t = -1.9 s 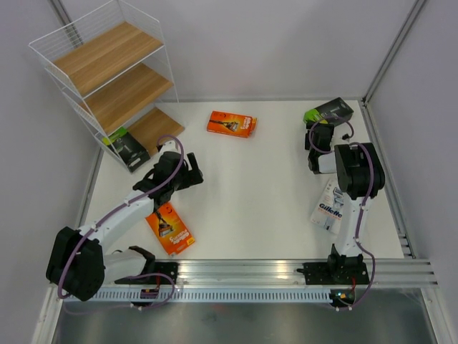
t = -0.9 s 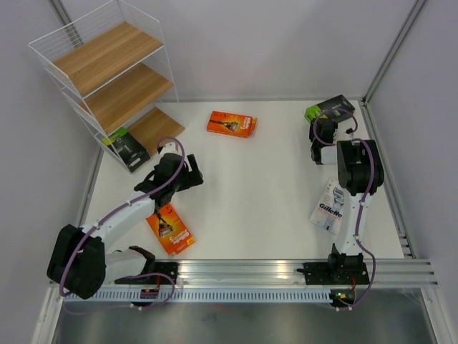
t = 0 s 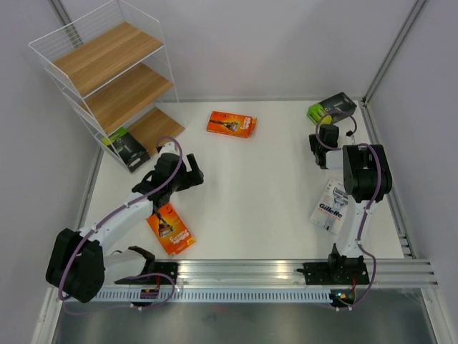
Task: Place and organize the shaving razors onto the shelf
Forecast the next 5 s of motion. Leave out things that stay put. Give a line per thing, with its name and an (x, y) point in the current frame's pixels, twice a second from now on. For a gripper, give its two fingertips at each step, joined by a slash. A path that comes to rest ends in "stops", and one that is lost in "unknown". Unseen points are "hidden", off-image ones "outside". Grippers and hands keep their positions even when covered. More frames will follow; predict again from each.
black and green razor box: (332, 110) (331, 110) (331, 111) (331, 111) (326, 113) (315, 116) (303, 119) (266, 147) (244, 184) (237, 194) (243, 192)
robot's left gripper: (181, 180)/(202, 174) (182, 180)/(203, 174) (184, 182)/(204, 176) (191, 173)/(211, 170) (194, 171)/(214, 168) (195, 168)/(215, 165) (195, 163)/(215, 162) (202, 159)/(221, 158) (200, 193)/(217, 185) (205, 198)/(220, 188) (217, 192)/(229, 185)
robot's right gripper: (313, 135)/(313, 139) (324, 114)/(328, 128) (344, 91)/(355, 104) (342, 99)/(360, 107) (341, 97)/(361, 100) (328, 97)/(345, 98) (304, 112)/(316, 109) (270, 138)/(277, 133) (254, 175)/(265, 173) (255, 195)/(269, 194) (256, 159)/(274, 159)

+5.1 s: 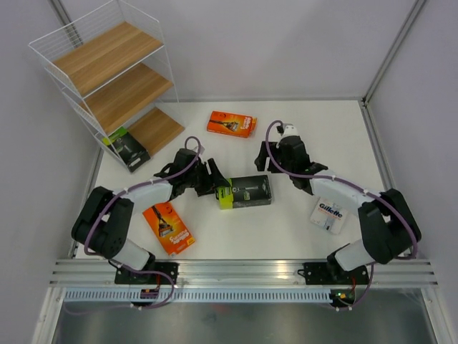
black and green razor box: (244, 192) (255, 190) (249, 192) (243, 194) (244, 194) (246, 194) (252, 192) (257, 191) (258, 191) (256, 190) (223, 168)
robot's left gripper: (218, 190)/(230, 185) (238, 168)/(248, 164) (216, 164)/(232, 158) (215, 200)/(232, 191) (218, 201)/(235, 193) (220, 201)/(237, 193) (224, 199)/(241, 191) (232, 196)/(248, 188) (244, 192)/(256, 183) (250, 189)/(257, 184) (207, 161)/(212, 153)
robot's right gripper: (256, 161)/(273, 161) (264, 185)/(280, 187) (258, 196)/(272, 201) (245, 191)/(259, 193) (245, 182)/(252, 182) (253, 183)/(257, 184) (261, 183)/(263, 185) (269, 185)/(270, 186) (270, 185)/(270, 186) (271, 182)/(273, 184) (279, 168)/(289, 173)

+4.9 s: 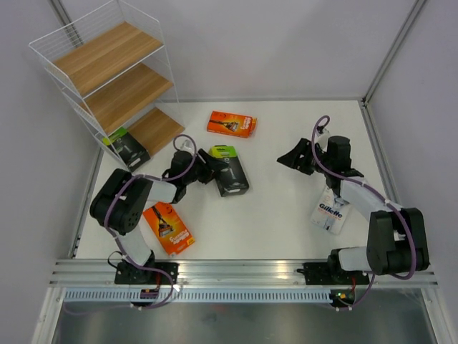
black and green razor box: (229, 171) (204, 157) (181, 146) (177, 148) (174, 149) (170, 150) (170, 150) (167, 149) (154, 139) (148, 134) (146, 130)
robot's left gripper: (221, 171)/(227, 164) (189, 156)/(195, 148) (173, 149)/(180, 140) (165, 144)/(172, 134) (155, 151)/(170, 137) (168, 146)/(185, 138) (191, 157)/(195, 158) (183, 165)/(198, 172) (172, 150)/(189, 160) (164, 143)/(181, 154) (159, 141)/(175, 152)
robot's right gripper: (278, 160)/(288, 164) (279, 178)/(291, 183) (279, 180)/(290, 186) (278, 183)/(290, 189) (278, 186)/(290, 192) (278, 189)/(290, 195) (279, 190)/(291, 197) (278, 190)/(290, 197) (277, 187)/(289, 194) (277, 184)/(288, 191) (272, 181)/(283, 188)

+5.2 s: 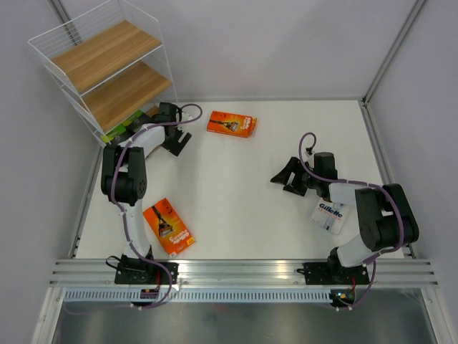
orange razor box: (169, 227) (169, 227) (169, 227) (171, 224) (191, 206) (219, 187) (231, 177) (228, 173) (224, 172) (221, 173) (221, 167)
robot's left gripper: (159, 142)/(176, 153) (191, 134)/(213, 141) (162, 206)/(179, 188) (147, 232)/(158, 209) (170, 214)/(180, 199) (207, 185)/(218, 178) (225, 185)/(235, 177) (223, 185)/(235, 175) (217, 187)/(229, 175) (220, 179)/(225, 171) (220, 169)/(222, 166)
robot's right gripper: (271, 181)/(283, 188) (272, 171)/(287, 175) (235, 191)/(251, 189) (209, 213)/(224, 208) (210, 205)/(226, 202) (229, 190)/(245, 192) (248, 192)/(256, 196) (250, 185)/(250, 185) (241, 181)/(241, 181) (236, 185)/(236, 185) (236, 186)/(240, 191)

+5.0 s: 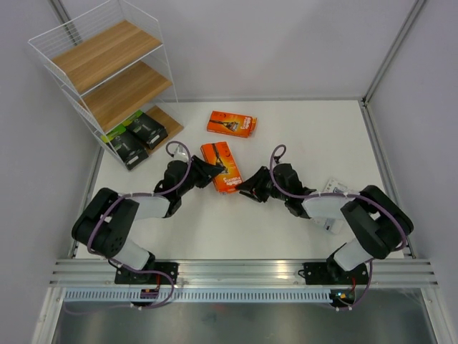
orange razor box: (222, 168) (185, 135) (162, 114) (158, 108) (161, 110) (162, 108) (161, 108) (152, 106) (152, 103) (152, 100) (152, 96)
robot's left gripper: (220, 170)/(223, 168) (186, 145)/(189, 142) (157, 121)/(160, 117) (158, 112)/(160, 109) (162, 114)/(163, 110) (162, 112)/(163, 109) (163, 114)/(164, 111) (160, 113)/(161, 108) (157, 113)/(161, 98) (153, 110)/(155, 105) (150, 112)/(155, 98)
robot's right gripper: (236, 188)/(240, 191) (260, 167)/(271, 173) (250, 164)/(258, 169) (207, 131)/(210, 139) (185, 119)/(186, 125) (184, 134)/(188, 141) (181, 127)/(182, 130) (177, 119)/(177, 120) (173, 111)/(173, 111) (174, 114)/(174, 114) (172, 106)/(172, 106)

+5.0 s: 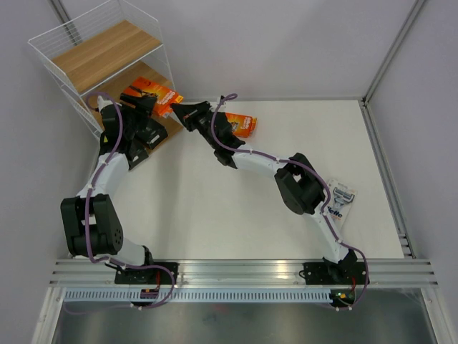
orange razor box: (152, 96) (154, 93) (152, 90) (152, 89) (149, 89) (147, 89) (147, 87) (147, 87) (147, 88) (145, 88) (141, 86)
robot's left gripper: (150, 112)/(155, 98) (152, 104)/(154, 99) (152, 101)/(153, 96) (151, 101)/(153, 95) (149, 109)/(154, 92) (140, 111)/(150, 95) (144, 108)/(158, 102) (188, 93)/(188, 93) (174, 107)/(174, 107) (167, 105)/(167, 105) (158, 100)/(166, 106)
robot's right gripper: (172, 105)/(172, 105) (173, 107)/(173, 107) (167, 106)/(170, 113) (170, 103)/(171, 106) (168, 101)/(168, 101) (164, 100)/(167, 108) (193, 113)/(201, 125) (223, 133)/(236, 141) (235, 139)/(251, 146) (233, 146)/(248, 153) (231, 149)/(246, 156)

